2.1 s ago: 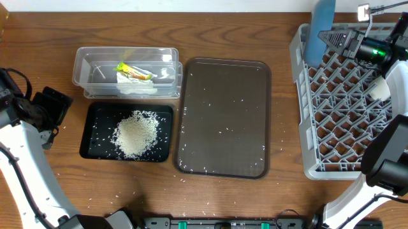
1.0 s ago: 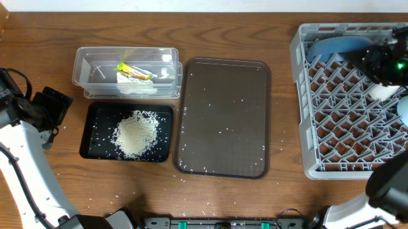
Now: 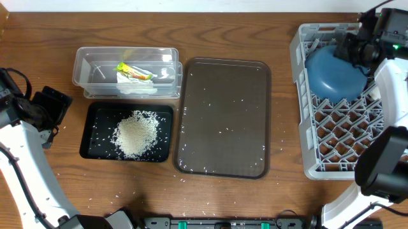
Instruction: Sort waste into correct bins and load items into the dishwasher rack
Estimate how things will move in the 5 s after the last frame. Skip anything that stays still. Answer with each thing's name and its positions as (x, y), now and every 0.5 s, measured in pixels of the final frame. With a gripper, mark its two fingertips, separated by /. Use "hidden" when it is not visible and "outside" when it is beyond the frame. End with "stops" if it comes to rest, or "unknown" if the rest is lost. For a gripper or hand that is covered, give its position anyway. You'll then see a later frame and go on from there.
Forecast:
robot's right gripper: (339, 47)/(339, 47) (338, 58)/(360, 67) (307, 87)/(338, 97) (292, 119)/(326, 123) (291, 121)/(325, 123) (283, 118)/(315, 111) (281, 133)/(313, 122) (291, 131)/(326, 125) (300, 130)/(335, 129) stops

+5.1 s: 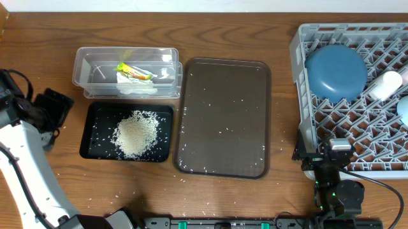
robot's left gripper: (54, 135)/(70, 105) (92, 134)/(115, 117) (112, 135)/(138, 127) (115, 134)/(142, 129) (117, 133)/(145, 131) (114, 131)/(145, 130) (119, 129)/(150, 132) stops

